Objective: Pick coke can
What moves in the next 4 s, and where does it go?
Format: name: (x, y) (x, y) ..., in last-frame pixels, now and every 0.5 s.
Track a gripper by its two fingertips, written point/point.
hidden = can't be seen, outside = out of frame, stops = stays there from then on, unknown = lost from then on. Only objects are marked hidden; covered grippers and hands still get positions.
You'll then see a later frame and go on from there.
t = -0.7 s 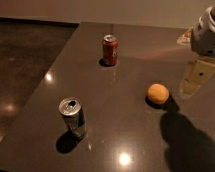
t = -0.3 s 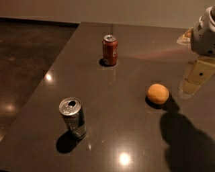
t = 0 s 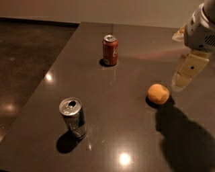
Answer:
red coke can: (110, 50) (110, 50) (110, 50) (110, 50) (110, 50) (110, 50) (109, 50) (107, 47) (107, 43)
robot gripper: (176, 89)/(174, 38) (156, 76)/(160, 34) (140, 68)/(149, 33) (125, 63)/(139, 33) (111, 60)/(127, 34) (101, 59)/(117, 35) (100, 54)/(111, 37) (100, 48)/(107, 38) (99, 44)/(106, 33)

